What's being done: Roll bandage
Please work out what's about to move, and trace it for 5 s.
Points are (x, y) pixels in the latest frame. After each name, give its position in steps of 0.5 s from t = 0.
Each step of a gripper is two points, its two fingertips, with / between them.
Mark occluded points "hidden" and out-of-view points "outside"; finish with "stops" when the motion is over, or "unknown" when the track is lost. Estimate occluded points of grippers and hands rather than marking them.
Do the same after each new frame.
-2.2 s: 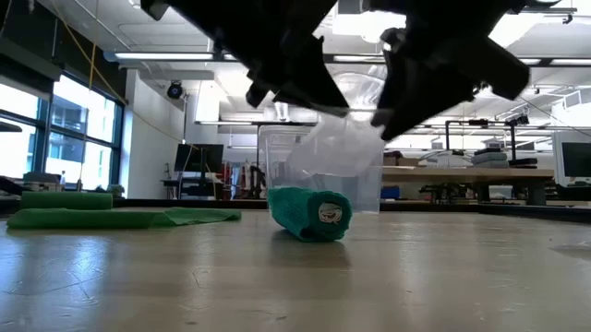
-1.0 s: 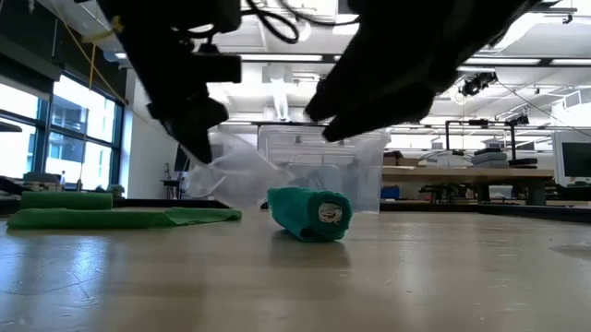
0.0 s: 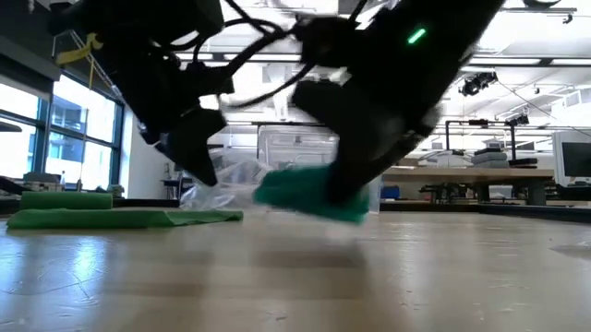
teal rolled bandage: (312, 194) (390, 37) (383, 96) (346, 110) (344, 111) (343, 105) (354, 68) (341, 30) (326, 87) (316, 100) (308, 94)
clear zip bag: (227, 183) (332, 132) (286, 120) (270, 120) (268, 129) (275, 135) (312, 122) (319, 61) (312, 83) (307, 86) (299, 81)
robot's left gripper: (217, 181)/(217, 181) (299, 123)/(299, 123) (308, 99)/(308, 99) (310, 105)/(310, 105) (311, 118)/(311, 118) (316, 121)/(316, 121) (322, 62)/(322, 62) outside (299, 15)/(299, 15) (296, 5)/(296, 5) outside
robot's right gripper: (338, 206)/(341, 204) (406, 61)/(408, 63) (403, 114)/(406, 114) (355, 126)/(360, 127) (367, 127)/(372, 127) (333, 125)/(345, 127) outside/(369, 26) outside outside outside outside/(402, 12)

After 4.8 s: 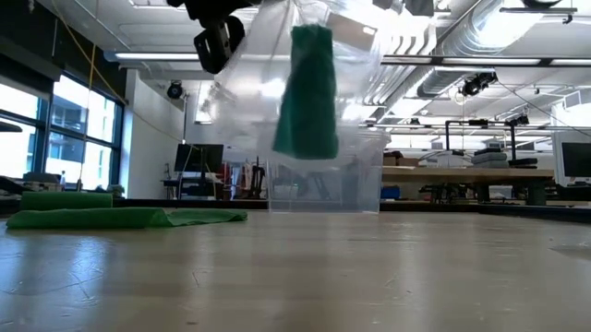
teal rolled bandage: (308, 94) (306, 93) (329, 122) (352, 154) (356, 169) (349, 167) (358, 158) (353, 168) (348, 179) (356, 177) (359, 183)
clear zip bag: (300, 81) (296, 80) (324, 93) (353, 109) (354, 122) (348, 119) (354, 116) (350, 118) (345, 118) (352, 113) (355, 115)
robot's left gripper: outside outside (299, 19)/(299, 13) (295, 28)/outside outside outside (376, 30)/(382, 24) (371, 42)/(371, 41) (373, 20)/(373, 20) (373, 20)/(373, 19) (374, 15)/(374, 15)
robot's right gripper: outside (377, 23)/(375, 36) outside (434, 58)/(434, 59) (428, 58)/(428, 58) (422, 48)/(422, 49) (421, 28)/(420, 29) (452, 20)/(444, 34) (452, 2)/(448, 14) outside outside/(378, 16)

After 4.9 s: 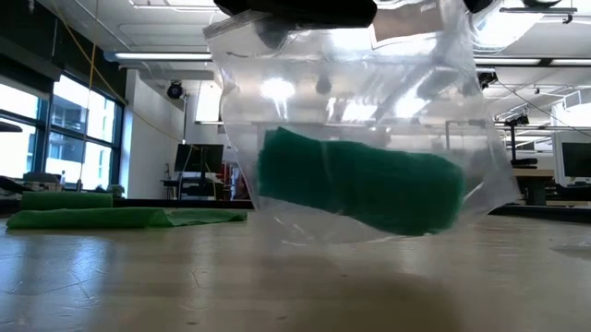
robot's right gripper: (374, 1)/(374, 15) outside outside outside outside outside outside outside (397, 5)/(396, 7) (403, 8)/(396, 22) outside

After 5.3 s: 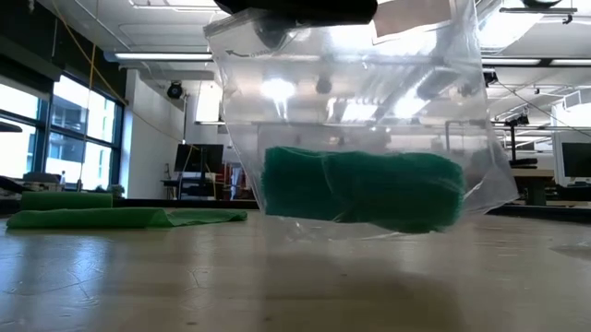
teal rolled bandage: (362, 189) (344, 192) (355, 189) (338, 190) (278, 197) (272, 201) (282, 201) (347, 188) (388, 170) (429, 151) (481, 153)
clear zip bag: (355, 113) (342, 111) (347, 110) (332, 111) (281, 122) (281, 125) (298, 125) (360, 120) (395, 109) (431, 97) (478, 104)
robot's left gripper: (374, 13)/(374, 12) (380, 4)/outside outside outside outside outside outside (309, 23)/(308, 22) (259, 23)/(256, 22) (260, 29)/(244, 20) outside
robot's right gripper: outside (436, 5)/(436, 6) outside outside outside (389, 7)/(379, 19) (374, 14)/(374, 14) outside outside outside (503, 13)/(503, 13)

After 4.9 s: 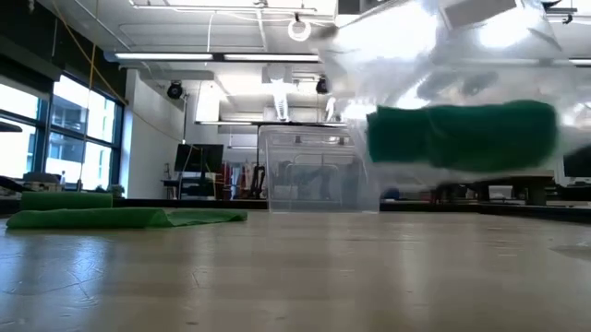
teal rolled bandage: (462, 136) (533, 201) (522, 201) (541, 209) stops
clear zip bag: (459, 88) (534, 160) (537, 197) (543, 210) stops
clear zip bag: hidden hidden hidden hidden hidden (568, 227) (549, 117) (548, 79) (546, 41) (539, 15) (513, 36)
robot's left gripper: outside (303, 5)/outside (267, 55)/(261, 50) (232, 96)/(228, 94) (320, 68)/(323, 56) (321, 107)/(320, 104) (342, 3)/outside outside outside outside outside
robot's right gripper: outside (539, 89)/(539, 89) outside outside outside outside outside outside outside outside outside

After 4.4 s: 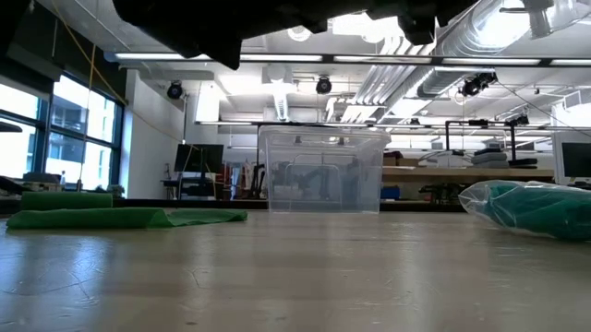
clear zip bag: (545, 11) (518, 31) (491, 52) (467, 69) (444, 85) (427, 98) (469, 85) (506, 46) (512, 41) (510, 46) (508, 45)
robot's left gripper: outside outside outside (356, 68)/(356, 68) (339, 99)/(339, 99) (353, 86)/(353, 86) (293, 119)/(289, 121) outside outside outside outside
robot's right gripper: outside outside outside outside outside/(420, 24) outside/(355, 13) outside outside outside outside outside

